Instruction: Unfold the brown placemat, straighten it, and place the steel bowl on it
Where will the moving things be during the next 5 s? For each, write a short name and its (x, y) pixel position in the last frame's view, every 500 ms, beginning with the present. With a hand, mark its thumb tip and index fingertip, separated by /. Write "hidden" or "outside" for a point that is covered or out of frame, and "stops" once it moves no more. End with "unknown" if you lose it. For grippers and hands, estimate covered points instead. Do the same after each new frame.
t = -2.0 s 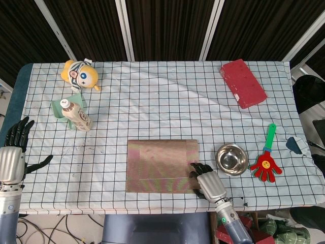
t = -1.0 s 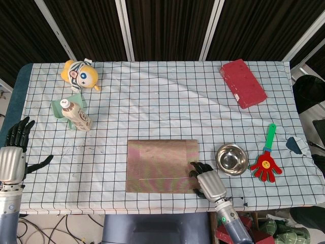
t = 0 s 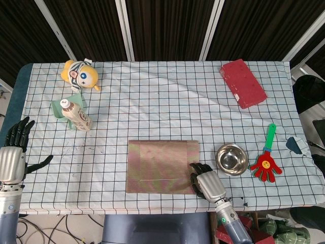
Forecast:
brown placemat: (163, 167) (163, 167) (163, 167) (163, 163) (161, 153) (162, 148) stops
left robot hand: (52, 156)/(35, 121) (52, 156)/(35, 121) (53, 156)/(35, 121) (56, 158)/(41, 123) (57, 159)/(43, 123) (57, 159)/(43, 123) (58, 159)/(43, 123) (57, 159)/(42, 123) stops
right robot hand: (193, 185)/(192, 181) (190, 181)/(190, 178) (186, 166)/(185, 162) (182, 136)/(182, 131) (183, 112)/(183, 107) (180, 110)/(183, 93) (176, 120)/(181, 87) (178, 141)/(176, 109) (184, 176)/(175, 149) (195, 189)/(183, 164) (195, 193)/(184, 168)

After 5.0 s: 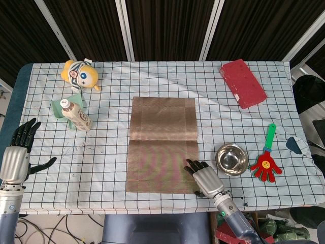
brown placemat: (163, 145) (163, 145) (163, 145) (163, 145) (162, 144) (161, 143) (161, 143) (161, 143) (161, 147) (164, 150) (170, 148)
right robot hand: (195, 193)/(184, 168) (194, 193)/(185, 170) (195, 196)/(185, 170) (194, 196)/(184, 170) (192, 192)/(182, 169) (190, 189)/(183, 174) (187, 189)/(185, 183) (185, 190)/(185, 186) (181, 196)/(180, 192) (184, 196)/(183, 192) (201, 183)/(200, 179)

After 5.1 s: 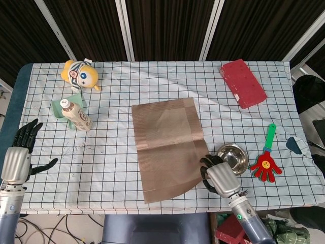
brown placemat: (172, 147) (176, 144) (180, 140) (185, 136) stops
left robot hand: (58, 159)/(43, 123) (58, 159)/(43, 123) (58, 159)/(43, 123) (58, 159)/(44, 123) (58, 159)/(44, 123) (60, 160)/(48, 124) (61, 161)/(55, 126) (88, 152)/(96, 119) (110, 142)/(124, 111) (119, 134)/(134, 104) (125, 129)/(136, 101)
right robot hand: (204, 180)/(204, 176) (218, 165)/(217, 160) (226, 150)/(223, 140) (230, 138)/(225, 127) (232, 141)/(225, 118) (244, 150)/(243, 117) (262, 162)/(272, 125) (268, 161)/(282, 126) stops

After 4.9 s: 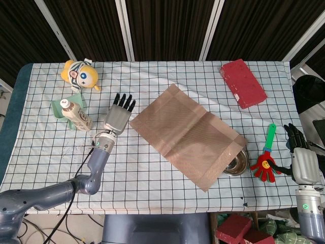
brown placemat: (188, 137) (188, 137) (188, 137) (188, 137) (189, 137) (187, 137) (185, 137) (180, 139) (160, 143) (156, 147) (157, 150)
left robot hand: (123, 129)/(135, 100) (131, 130)/(140, 103) (138, 130)/(147, 106) (140, 129)/(148, 108) (141, 126)/(147, 115) (139, 127)/(144, 115) (137, 127)/(142, 115) (130, 134)/(135, 121) (108, 145)/(113, 130) (106, 160)/(111, 147) (107, 174)/(115, 161)

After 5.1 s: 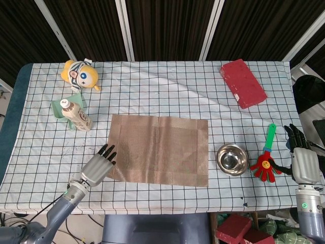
brown placemat: (157, 150) (156, 153) (154, 155) stops
steel bowl: (232, 160) (232, 160) (232, 160) (232, 160) (232, 160) (232, 160) (232, 159) (231, 158) (218, 154) (189, 154) (170, 153)
left robot hand: (108, 175)/(115, 163) (107, 182)/(115, 170) (102, 186)/(111, 173) (93, 188)/(110, 161) (71, 177)/(76, 143) (63, 172)/(62, 139) (63, 172)/(63, 138) stops
right robot hand: (269, 159)/(284, 126) (269, 160)/(285, 126) (268, 160)/(283, 127) (267, 161)/(281, 128) (251, 171)/(253, 141) (235, 179)/(237, 153) (230, 178)/(232, 156) (227, 173)/(228, 159) (216, 170)/(216, 159) (189, 171)/(187, 159) (171, 169)/(168, 157)

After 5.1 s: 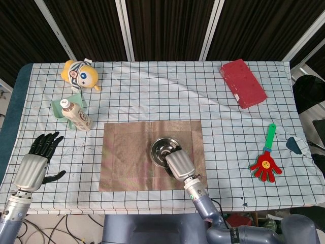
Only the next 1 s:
right robot hand: (167, 169)/(164, 157) (168, 173)/(161, 150) (199, 171)/(192, 143)

